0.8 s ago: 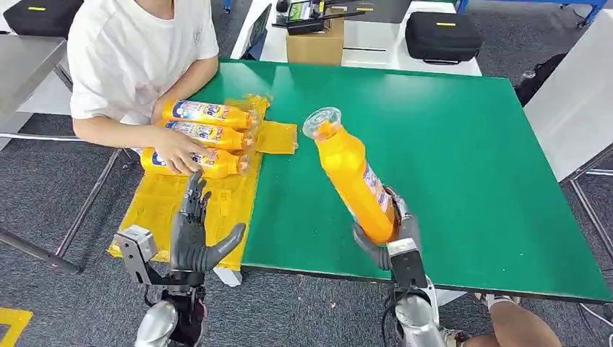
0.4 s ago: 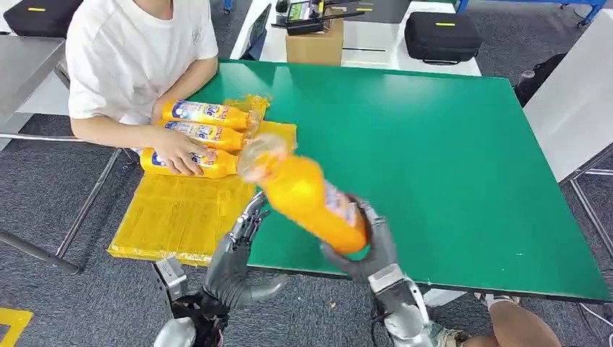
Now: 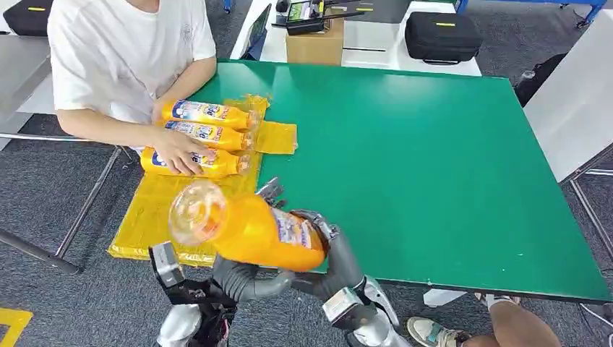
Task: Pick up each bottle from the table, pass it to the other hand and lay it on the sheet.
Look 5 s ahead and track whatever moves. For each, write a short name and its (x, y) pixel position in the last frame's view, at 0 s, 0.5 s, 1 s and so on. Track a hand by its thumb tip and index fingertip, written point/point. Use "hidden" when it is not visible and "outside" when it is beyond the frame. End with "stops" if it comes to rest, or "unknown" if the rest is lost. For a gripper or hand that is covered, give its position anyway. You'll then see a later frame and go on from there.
orange detergent bottle: (255, 231) (254, 230) (253, 221) (242, 196) (233, 198) (220, 206) (226, 201) (234, 208) stops
left robot hand: (291, 275)/(277, 179) (294, 264)/(292, 194) (286, 255)/(266, 203) (258, 219)/(226, 177) (233, 220)/(233, 173) (222, 225)/(223, 184) (224, 225)/(238, 175) (245, 217)/(242, 154) (241, 210)/(220, 142) (219, 228)/(188, 180) (241, 242)/(208, 197)
right robot hand: (288, 279)/(292, 213) (281, 282)/(283, 213) (275, 295)/(281, 212) (288, 309)/(295, 229) (298, 300)/(292, 228) (297, 292)/(288, 222) (301, 287)/(294, 217) (306, 281)/(298, 211) (338, 277)/(361, 215) (430, 248)/(517, 227) (441, 246)/(536, 239)
human hand on the left: (215, 155)/(202, 173) (197, 137)/(198, 162) (195, 65)/(200, 76) (213, 29)/(221, 42) (239, 54)/(246, 63) (243, 54)/(249, 62) (245, 56)/(250, 65) (242, 52)/(247, 62) stops

